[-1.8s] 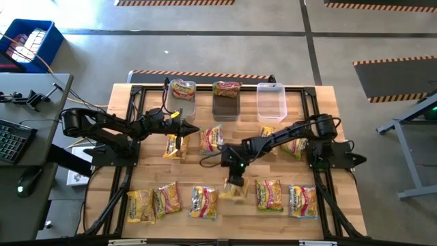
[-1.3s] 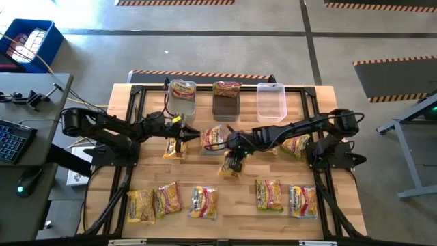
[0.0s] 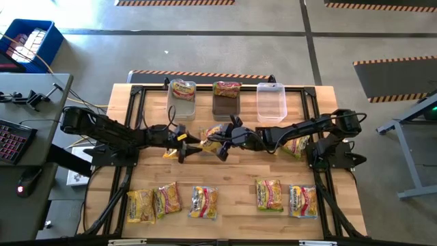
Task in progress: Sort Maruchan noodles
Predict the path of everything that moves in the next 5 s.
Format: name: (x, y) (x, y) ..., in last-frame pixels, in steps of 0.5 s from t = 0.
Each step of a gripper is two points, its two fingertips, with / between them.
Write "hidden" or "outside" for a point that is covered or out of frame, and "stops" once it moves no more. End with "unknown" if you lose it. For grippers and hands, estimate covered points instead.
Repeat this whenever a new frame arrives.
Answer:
yellow noodle packet: (213, 139) (212, 138) (213, 137) (216, 139) (219, 143) (217, 145) (217, 145) (216, 147) (220, 141) (254, 97) (270, 87)
robot's left gripper: (203, 143)/(203, 150) (203, 139)/(205, 146) (205, 143)/(205, 143) (208, 145)/(208, 146) (210, 143)/(210, 143) (210, 144)/(210, 144) (211, 143)/(211, 143) (211, 143)/(211, 143) (205, 132)/(204, 136) (195, 132)/(195, 135) (195, 132)/(195, 135)
robot's right gripper: (213, 134)/(213, 134) (212, 135)/(212, 135) (212, 138)/(214, 133) (214, 139)/(216, 129) (216, 149)/(217, 141) (217, 148)/(218, 140) (216, 151)/(216, 140) (216, 153)/(216, 147) (221, 143)/(220, 140) (257, 94)/(257, 91) (271, 87)/(271, 84)

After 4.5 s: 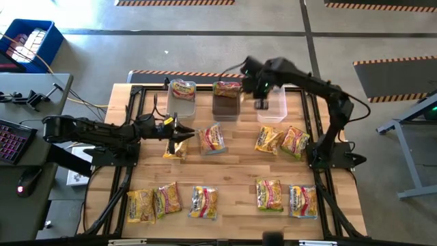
yellow noodle packet: (254, 97) (270, 87) stops
robot's right gripper: (257, 94)/(257, 91) (271, 87)/(271, 84) (267, 91)/(267, 87) (268, 92)/(269, 85) (267, 79)/(269, 72) (270, 71)/(270, 70) (247, 99)/(247, 99) (242, 116)/(242, 116) (232, 136)/(235, 131) (215, 141)/(221, 139) (208, 141)/(214, 140)

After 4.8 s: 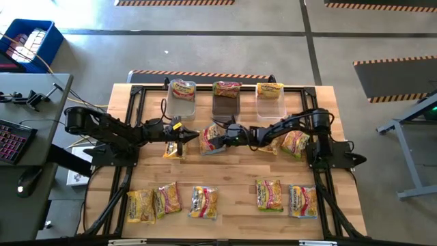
blue-edged noodle packet: (212, 139) (209, 140) (206, 140) (205, 140) (208, 138) (208, 137) (207, 137) (206, 138) (199, 142) (196, 144) (195, 145)
robot's left gripper: (200, 135)/(200, 135) (200, 135)/(200, 135) (189, 126)/(189, 126) (186, 124)/(186, 124) (188, 133)/(188, 135) (188, 134)/(188, 136) (188, 134)/(188, 136) (187, 132)/(188, 134) (192, 131)/(192, 133) (192, 135)/(192, 139) (198, 137)/(197, 146)
robot's right gripper: (209, 141)/(215, 139) (210, 141)/(213, 140) (208, 142)/(208, 142) (205, 130)/(205, 130) (223, 145)/(227, 138) (219, 144)/(225, 141) (216, 136)/(221, 134) (211, 136)/(215, 134) (204, 141)/(204, 140) (200, 145)/(200, 145) (200, 146)/(200, 146)

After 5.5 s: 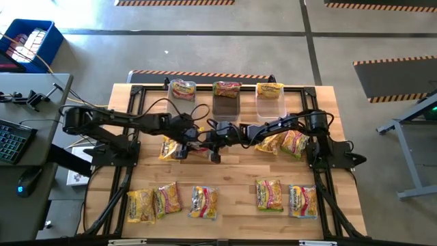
blue-edged noodle packet: (196, 145) (197, 143) (198, 138) (199, 132) (200, 130) (201, 130) (201, 132) (203, 134) (209, 136) stops
robot's left gripper: (198, 142)/(197, 150) (198, 139)/(198, 140) (199, 138)/(199, 138) (203, 124)/(203, 128) (207, 113)/(207, 120) (204, 118)/(204, 124) (203, 124)/(202, 126) (203, 128)/(203, 128) (210, 133)/(210, 133) (213, 134)/(213, 134) (216, 132)/(216, 132)
robot's right gripper: (200, 146)/(200, 146) (200, 145)/(200, 139) (211, 142)/(212, 138) (215, 146)/(218, 140) (215, 148)/(217, 142) (215, 151)/(217, 145) (215, 151)/(217, 145) (217, 145)/(219, 140) (218, 144)/(222, 134) (218, 144)/(221, 134) (212, 141)/(215, 135)

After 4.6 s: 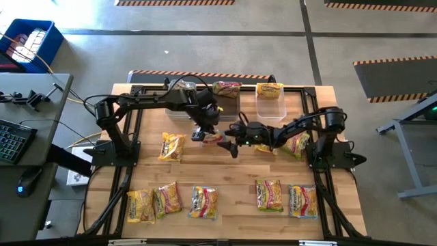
blue-edged noodle packet: (212, 137) (211, 137) (210, 138) (209, 138) (209, 137) (208, 136) (201, 124) (189, 102) (182, 92) stops
robot's left gripper: (214, 133)/(214, 133) (216, 131)/(216, 131) (209, 126)/(208, 131) (206, 127)/(204, 135) (207, 135)/(205, 142) (205, 137)/(205, 138) (197, 126)/(197, 126) (184, 97)/(184, 97) (178, 91)/(178, 91) stops
robot's right gripper: (217, 144)/(219, 135) (213, 140)/(215, 135) (212, 140)/(212, 137) (211, 141)/(211, 137) (210, 140)/(211, 137) (210, 140)/(211, 135) (210, 138)/(212, 131) (211, 139)/(212, 133) stops

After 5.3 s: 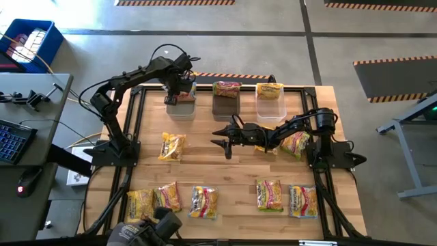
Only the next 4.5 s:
robot's left gripper: (176, 92)/(176, 92) (175, 92)/(175, 93) (176, 87)/(176, 90) (178, 91)/(178, 91) (168, 94)/(170, 98) (168, 96)/(170, 101) (170, 93)/(170, 93) (170, 88)/(170, 88) (169, 86)/(169, 86) (169, 89)/(169, 90)

